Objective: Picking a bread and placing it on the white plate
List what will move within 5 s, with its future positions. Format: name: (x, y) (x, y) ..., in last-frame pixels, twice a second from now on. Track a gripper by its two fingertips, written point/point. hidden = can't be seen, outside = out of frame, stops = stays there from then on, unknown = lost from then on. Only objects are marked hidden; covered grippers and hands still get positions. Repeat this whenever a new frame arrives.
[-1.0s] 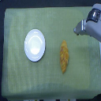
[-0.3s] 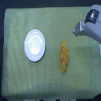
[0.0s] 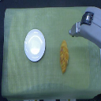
golden bread loaf: (64, 57) (64, 57) (64, 57) (64, 57) (64, 57) (64, 57) (64, 55) (64, 54) (64, 48) (58, 38) (41, 35)
gray robot gripper: (73, 36)/(86, 38) (65, 41)/(78, 42) (61, 45)/(74, 46) (59, 47)/(72, 48) (59, 50)/(71, 51) (59, 52)/(71, 53) (60, 50)/(69, 51) (61, 49)/(68, 50) (61, 43)/(68, 44) (54, 31)/(62, 32) (38, 27)/(45, 28)

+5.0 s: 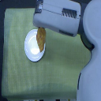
golden bread loaf: (41, 35) (35, 40) (34, 42) (34, 44) (34, 43) (35, 41) stops
gray robot gripper: (38, 27)/(45, 28) (31, 32)/(39, 33) (31, 35)/(38, 35) (30, 37)/(38, 37) (28, 38)/(39, 39) (27, 37)/(40, 38) (28, 33)/(41, 34) (35, 30)/(48, 32) (48, 34)/(61, 36) (61, 38)/(74, 40) (69, 40)/(82, 41)

